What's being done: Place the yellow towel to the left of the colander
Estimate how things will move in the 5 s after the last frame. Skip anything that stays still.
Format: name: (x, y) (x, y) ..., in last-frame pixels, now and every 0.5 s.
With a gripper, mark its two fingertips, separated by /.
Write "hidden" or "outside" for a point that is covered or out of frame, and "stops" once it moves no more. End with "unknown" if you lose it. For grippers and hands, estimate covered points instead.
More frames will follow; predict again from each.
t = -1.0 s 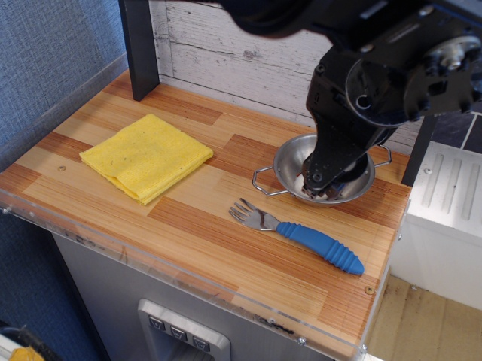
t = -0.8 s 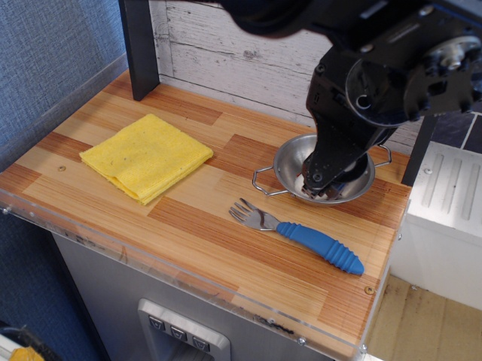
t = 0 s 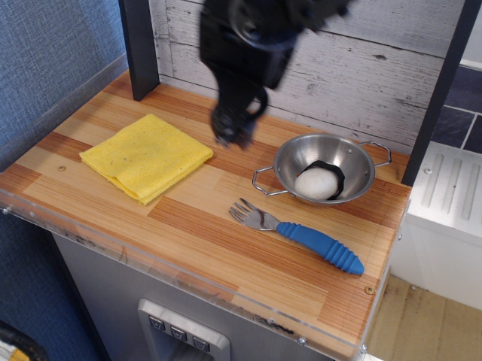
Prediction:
yellow folded towel: (147, 158) (147, 158) (147, 158) (147, 158) (147, 158) (158, 155) (183, 148) (218, 138) (240, 138) (251, 145) (252, 157)
white and black toy sushi: (319, 181) (319, 181) (319, 181) (319, 181) (319, 181) (319, 181) (319, 181) (319, 181) (319, 181) (321, 182) (328, 187)
black robot gripper: (224, 144)/(242, 146) (164, 130)/(181, 131) (120, 137)/(136, 135) (125, 152)/(135, 148) (130, 166)/(135, 160) (150, 167)/(152, 161) (177, 161)/(178, 154) (209, 149)/(210, 143) (230, 150)/(231, 143) (242, 158)/(243, 151) (245, 167)/(246, 160)

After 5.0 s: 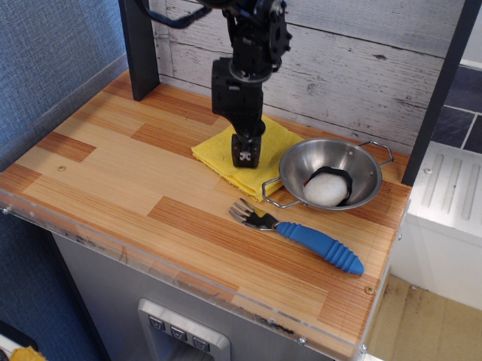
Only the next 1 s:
black robot gripper: (245, 167)/(246, 160) (246, 144)/(248, 138) (248, 125)/(249, 120)

